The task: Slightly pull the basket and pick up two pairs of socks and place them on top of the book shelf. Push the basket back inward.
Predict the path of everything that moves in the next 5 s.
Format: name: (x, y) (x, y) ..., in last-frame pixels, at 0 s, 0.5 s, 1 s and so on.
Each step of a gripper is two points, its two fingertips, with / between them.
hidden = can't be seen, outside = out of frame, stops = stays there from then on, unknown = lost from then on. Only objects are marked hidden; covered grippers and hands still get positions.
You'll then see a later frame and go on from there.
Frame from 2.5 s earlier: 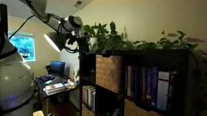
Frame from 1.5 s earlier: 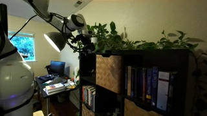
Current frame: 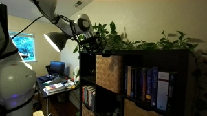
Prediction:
gripper: (102, 55)/(94, 57) (104, 56)/(95, 59) (104, 57)/(96, 60) (105, 56)/(97, 60) (106, 58)/(98, 62) (105, 58)/(98, 63) (104, 59)/(96, 62) (102, 59)/(93, 61) (100, 58)/(90, 60) (106, 52)/(97, 56) (111, 52)/(103, 55)

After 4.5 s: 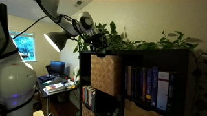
orange striped socks: hidden hidden hidden hidden hidden hidden hidden hidden (112, 54) (114, 49) (121, 44)
gripper: (106, 52)/(98, 55) (112, 52)/(103, 56) (113, 57)/(105, 59) (116, 57)/(109, 59) (120, 60)/(113, 61) (118, 61)/(114, 62) (116, 61)/(115, 61) (114, 56)/(113, 56) (113, 50)/(112, 50) (114, 44)/(113, 44) (120, 39)/(119, 39)

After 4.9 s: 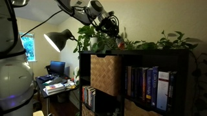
orange striped socks: (120, 43) (124, 45) stops
gripper: (119, 39)/(118, 39) (123, 42)/(122, 42) (126, 41)/(122, 43) (126, 38)/(119, 43) (122, 38)/(115, 43) (118, 43)/(111, 46) (116, 49)/(109, 52) (114, 56)/(107, 58) (116, 61)/(108, 62) (117, 63)/(110, 64) (116, 65)/(112, 65)

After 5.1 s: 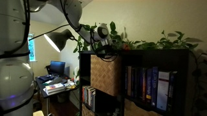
grey socks: hidden hidden hidden (113, 52) (118, 46) (123, 42) (131, 44) (134, 46) (136, 46) stops
gripper: (115, 65)/(113, 65) (114, 62)/(113, 62) (114, 56)/(113, 57) (114, 51)/(113, 51) (116, 43)/(115, 43) (124, 38)/(123, 39) (131, 42)/(130, 43) (135, 45)/(134, 46) (136, 43)/(133, 45) (131, 37)/(125, 41) (124, 32)/(117, 36)

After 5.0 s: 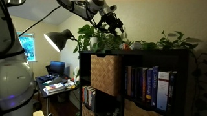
gripper: (124, 32)/(117, 36) (115, 37)/(110, 40) (106, 46)/(101, 48) (98, 57)/(95, 58) (98, 62)/(98, 62) (102, 63)/(102, 63) (105, 63)/(105, 63) (106, 63)/(106, 63) (106, 63)/(106, 63) (108, 63)/(106, 63) (106, 63)/(102, 63)

